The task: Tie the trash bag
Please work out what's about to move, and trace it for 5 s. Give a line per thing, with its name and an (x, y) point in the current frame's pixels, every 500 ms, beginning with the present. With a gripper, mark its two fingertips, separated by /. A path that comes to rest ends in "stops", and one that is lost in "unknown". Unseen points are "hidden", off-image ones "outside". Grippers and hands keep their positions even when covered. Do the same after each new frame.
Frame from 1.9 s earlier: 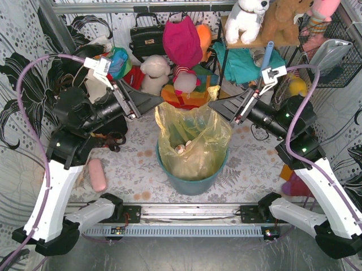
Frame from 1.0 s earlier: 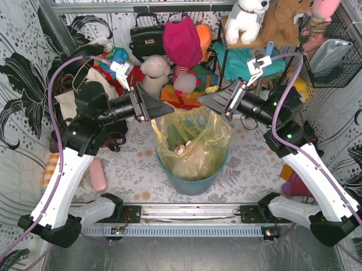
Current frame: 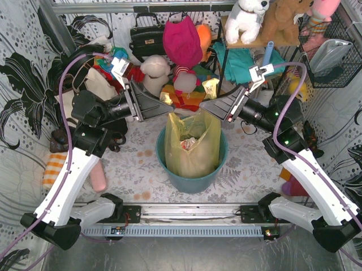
yellow plastic trash bag: (193, 140) (193, 136) (193, 126) (191, 128) (190, 125) (189, 127) (188, 126) (188, 121) (187, 123) (186, 124) (186, 127)
teal trash bin: (192, 156) (192, 156) (191, 147) (191, 147) (189, 145) (189, 145) (189, 145) (188, 143) (187, 143) stops
robot's left gripper: (174, 105)/(173, 107) (186, 97)/(183, 101) (172, 82)/(170, 88) (179, 80)/(177, 80) (176, 80)/(172, 82) (177, 89)/(174, 90) (177, 86)/(174, 88) (174, 80)/(168, 84) (171, 100)/(168, 105) (169, 97)/(168, 100) (169, 85)/(169, 85)
robot's right gripper: (200, 102)/(202, 100) (199, 75)/(200, 72) (215, 86)/(216, 83) (197, 84)/(199, 83) (208, 77)/(208, 74) (207, 91)/(209, 88) (187, 82)/(188, 81) (208, 80)/(206, 75) (197, 97)/(198, 93) (198, 82)/(198, 82) (203, 71)/(203, 70)

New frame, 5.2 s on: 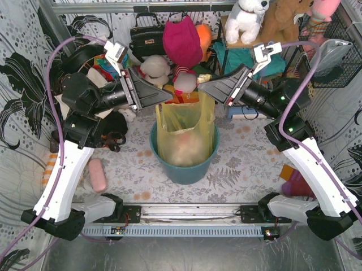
robot's left gripper: (171, 93)/(171, 94) (149, 91)/(156, 96) (146, 103)/(150, 111) (138, 110)/(150, 113) (152, 120)/(152, 134) (163, 117)/(160, 127) (174, 125)/(168, 137) (206, 133)/(208, 142) (202, 116)/(210, 126) (187, 110)/(199, 130) (194, 94)/(209, 115)
robot's right gripper: (200, 83)/(201, 81) (203, 90)/(206, 88) (210, 85)/(214, 81) (212, 82)/(218, 77) (203, 81)/(210, 73) (201, 81)/(207, 73) (199, 80)/(201, 76) (202, 74)/(202, 74) (209, 74)/(209, 74) (205, 84)/(205, 84) (205, 87)/(205, 87)

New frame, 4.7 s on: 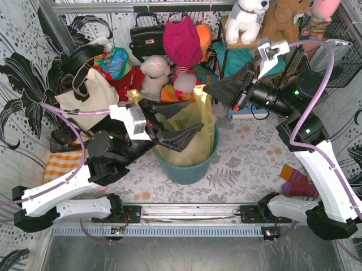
yellow plastic trash bag: (183, 129) (182, 130) (182, 130) (182, 130) (182, 130) (182, 130) (180, 136) stops
robot's left gripper: (189, 102)/(203, 123) (191, 86)/(205, 102) (196, 84)/(204, 97) (203, 87)/(205, 94) (203, 88)/(205, 93) (204, 92)/(204, 92) (198, 107)/(198, 107) (196, 124)/(196, 124) (197, 134)/(197, 134) stops
robot's right gripper: (205, 86)/(205, 86) (205, 87)/(205, 87) (205, 88)/(205, 88) (205, 88)/(205, 88) (205, 88)/(205, 88) (206, 87)/(206, 86) (198, 78)/(202, 69) (168, 86)/(170, 75) (144, 98)/(144, 84) (136, 103)/(135, 99) (136, 103)/(136, 103)

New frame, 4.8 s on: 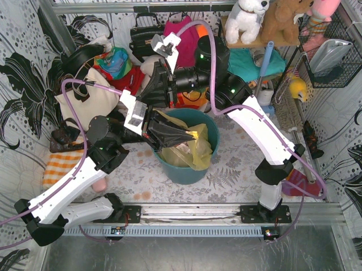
robot's left gripper: (196, 135)/(196, 135) (196, 131)/(196, 131) (193, 115)/(193, 115) (191, 109)/(191, 109) (184, 108)/(184, 108) (179, 106)/(179, 106) (179, 103)/(179, 103) (179, 100)/(179, 100) (180, 100)/(180, 100) (180, 101)/(180, 101) (181, 104)/(181, 104)
robot's right gripper: (136, 103)/(136, 103) (133, 88)/(133, 88) (144, 76)/(144, 76) (183, 86)/(183, 86) (191, 102)/(191, 102) (192, 113)/(192, 113) (186, 126)/(186, 126) (176, 134)/(176, 134) (167, 135)/(167, 135) (173, 134)/(173, 134) (177, 127)/(177, 127)

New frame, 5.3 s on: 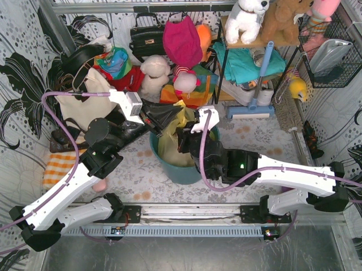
robot's left gripper: (182, 105)/(182, 105) (172, 102)/(180, 113) (159, 113)/(168, 121) (177, 122)/(181, 124) (179, 129)/(179, 129) (181, 136)/(181, 136) (177, 139)/(177, 139) (147, 116)/(158, 123) (167, 114)/(172, 119) (171, 128)/(171, 128) (173, 141)/(173, 141)
robot's right gripper: (179, 128)/(179, 128) (181, 128)/(181, 128) (181, 126)/(181, 126) (183, 126)/(183, 126) (181, 128)/(181, 128) (181, 124)/(181, 124) (179, 122)/(179, 122) (181, 122)/(181, 122) (182, 121)/(182, 121) (178, 123)/(178, 123) (172, 118)/(172, 118)

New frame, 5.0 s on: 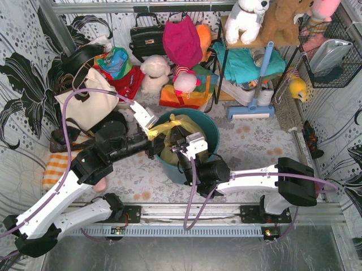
robot's left gripper: (173, 141)/(173, 141) (175, 148)/(175, 148) (149, 133)/(155, 139) (145, 89)/(160, 92) (166, 107)/(178, 113) (167, 114)/(178, 120) (168, 121)/(177, 127) (166, 125)/(174, 129) (163, 125)/(171, 130) (149, 117)/(158, 121) (156, 115)/(165, 116)
robot's right gripper: (172, 117)/(172, 117) (174, 112)/(174, 112) (173, 117)/(173, 117) (172, 118)/(172, 118) (172, 118)/(172, 118) (171, 118)/(171, 118) (169, 120)/(169, 120) (164, 119)/(164, 119) (162, 118)/(162, 118) (158, 118)/(158, 118) (158, 119)/(158, 119)

